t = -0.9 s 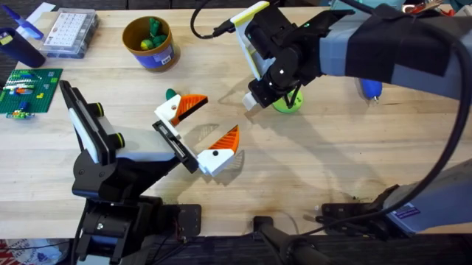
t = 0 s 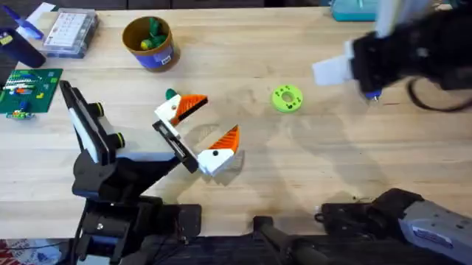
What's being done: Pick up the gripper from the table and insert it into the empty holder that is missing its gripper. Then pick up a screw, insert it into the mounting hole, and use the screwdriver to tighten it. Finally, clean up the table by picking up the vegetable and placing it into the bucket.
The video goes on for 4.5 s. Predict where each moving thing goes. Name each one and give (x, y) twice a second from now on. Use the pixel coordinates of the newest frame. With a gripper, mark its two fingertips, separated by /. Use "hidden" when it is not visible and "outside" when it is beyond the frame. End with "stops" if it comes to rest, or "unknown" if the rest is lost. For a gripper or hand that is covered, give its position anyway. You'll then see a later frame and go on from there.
right gripper: (316, 83)/(313, 66) (316, 105)/(315, 86) (287, 112)/(285, 99) (278, 118)/(275, 107) (278, 116)/(275, 105) (279, 114)/(276, 104) (280, 114)/(277, 103) (281, 113)/(278, 102) stops

